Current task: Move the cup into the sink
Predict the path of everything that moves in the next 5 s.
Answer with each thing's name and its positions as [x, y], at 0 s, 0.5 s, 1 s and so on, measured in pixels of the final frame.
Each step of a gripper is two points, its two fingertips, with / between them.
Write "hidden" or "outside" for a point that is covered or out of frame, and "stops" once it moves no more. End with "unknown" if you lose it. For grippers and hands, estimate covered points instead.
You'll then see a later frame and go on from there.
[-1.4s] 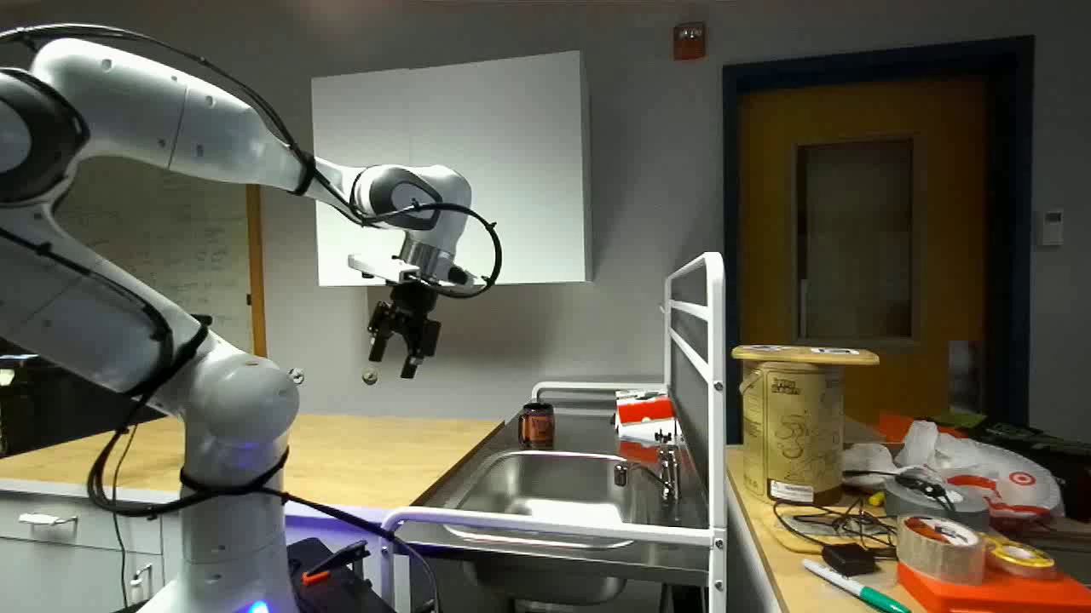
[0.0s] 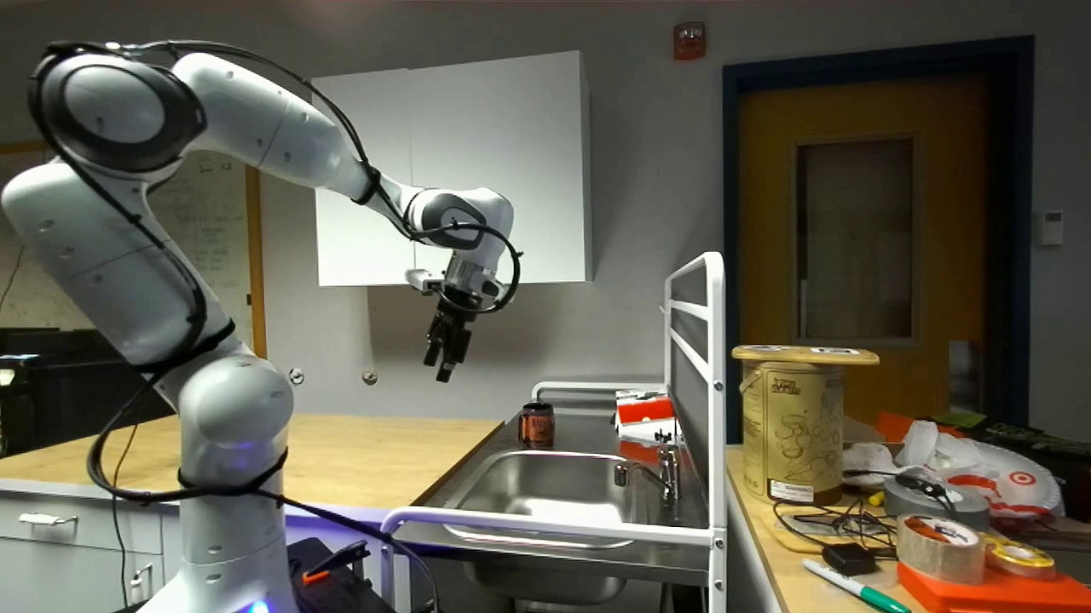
gripper: [442, 380]/[429, 365] [475, 377]/[470, 369] [497, 380]/[495, 373] [518, 386]/[520, 379] [526, 400]/[529, 393] [538, 403]/[542, 396] [543, 403]/[549, 397] [531, 424]/[537, 421] stops

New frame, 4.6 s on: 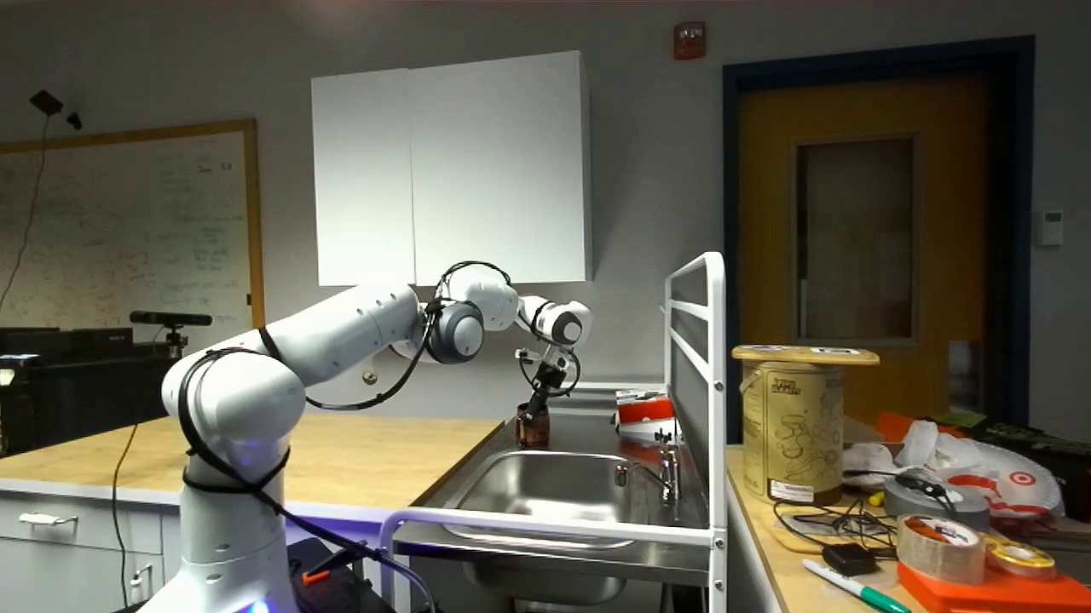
dark red mug: [532, 427] [541, 415] [551, 402] [577, 392] [571, 404] [566, 441] [552, 469] [529, 483] [510, 497] [513, 510] [515, 513]
gripper: [526, 425]/[528, 424] [529, 421]/[529, 420] [546, 402]/[546, 401] [575, 384]/[577, 383] [567, 398]/[569, 397] [558, 428]/[560, 428] [541, 489]/[543, 489] [505, 498]/[507, 496] [502, 497]/[504, 495] [507, 508]/[508, 507] [506, 504]/[515, 498]

